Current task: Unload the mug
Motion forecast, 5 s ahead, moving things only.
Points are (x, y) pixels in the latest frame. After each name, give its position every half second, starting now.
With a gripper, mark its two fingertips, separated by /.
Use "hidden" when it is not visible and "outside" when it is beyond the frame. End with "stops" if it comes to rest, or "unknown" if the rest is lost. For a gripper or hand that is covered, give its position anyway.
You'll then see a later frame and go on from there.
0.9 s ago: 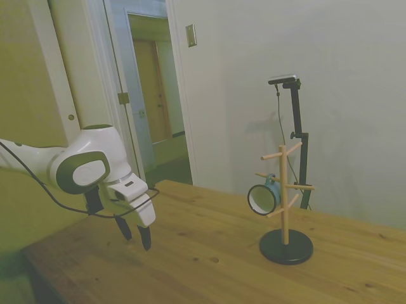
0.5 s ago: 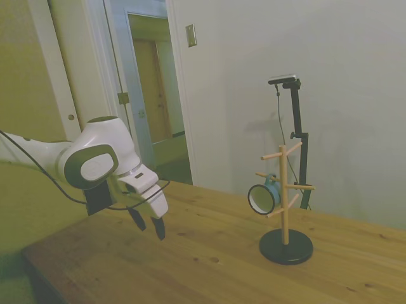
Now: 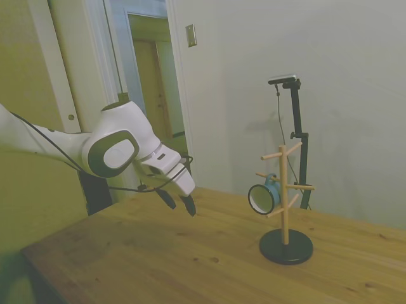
blue enamel mug: (265, 197) (265, 197) (265, 197) (265, 197) (265, 197) (265, 196) (265, 196) (263, 194) (257, 189) (244, 185) (213, 189)
gripper: (194, 212)/(176, 206) (225, 196)/(207, 190) (248, 194)/(230, 187) (261, 195)/(243, 188) (273, 197)/(256, 189) (272, 197)/(255, 189) (264, 195)/(255, 191) (257, 193)/(256, 192) (252, 187)/(252, 187) (242, 182)/(242, 182) (206, 187)/(206, 187)

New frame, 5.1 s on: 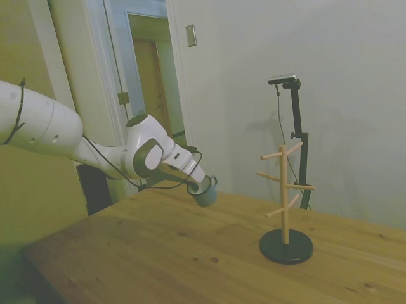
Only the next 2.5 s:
blue enamel mug: (203, 191) (173, 212) (166, 231) (172, 238) stops
gripper: (197, 189)/(197, 189) (165, 210)/(165, 210) (159, 228)/(159, 228) (164, 237)/(164, 237) (166, 236)/(166, 236) (173, 228)/(166, 226)

